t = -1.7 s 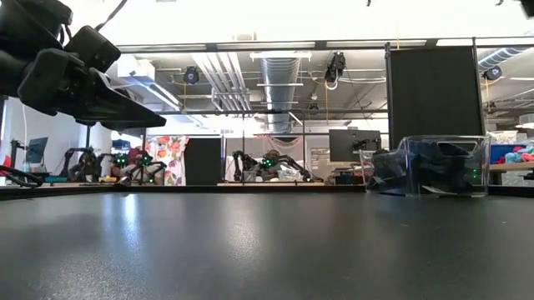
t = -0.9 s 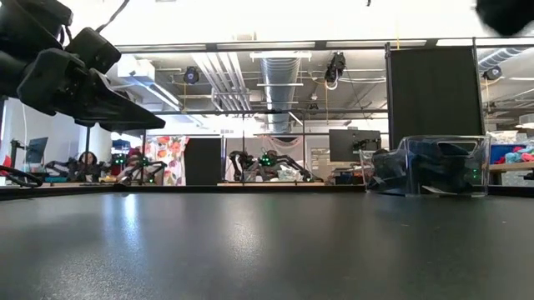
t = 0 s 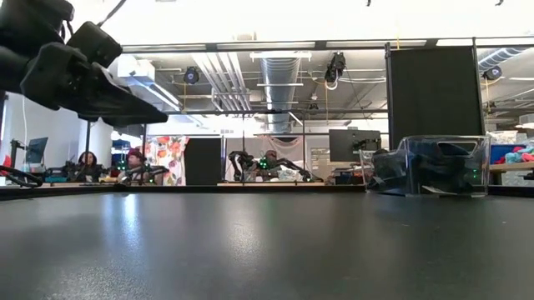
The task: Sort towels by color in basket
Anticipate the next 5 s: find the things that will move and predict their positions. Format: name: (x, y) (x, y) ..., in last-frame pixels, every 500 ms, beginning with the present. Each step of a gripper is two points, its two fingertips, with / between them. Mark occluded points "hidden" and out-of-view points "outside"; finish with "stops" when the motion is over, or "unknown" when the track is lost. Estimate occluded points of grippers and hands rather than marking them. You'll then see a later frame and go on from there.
left gripper: (168, 118)/(164, 121) (169, 115)/(166, 118) (170, 113)/(166, 118) (171, 113)/(167, 118) (171, 111)/(167, 116) (171, 110)/(167, 115) (169, 113)/(166, 117) (169, 115)/(166, 118) (164, 121)/(161, 125) (168, 111)/(166, 115) (174, 92)/(173, 96)

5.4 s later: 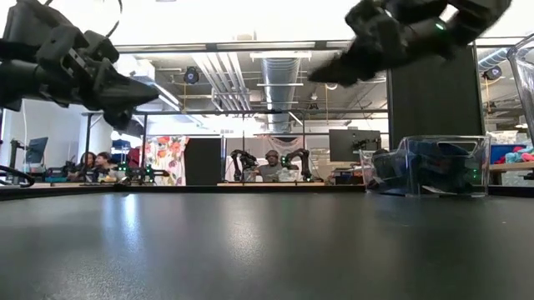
left gripper: (159, 92)/(158, 95) (150, 85)/(149, 88) (142, 79)/(141, 82) (137, 75)/(136, 79) (139, 79)/(139, 83) (139, 83)/(139, 86) (140, 85)/(139, 88) stops
right gripper: (308, 77)/(310, 80) (352, 72)/(353, 75) (395, 67)/(397, 71) (425, 66)/(426, 70) (424, 72)/(425, 76) stops

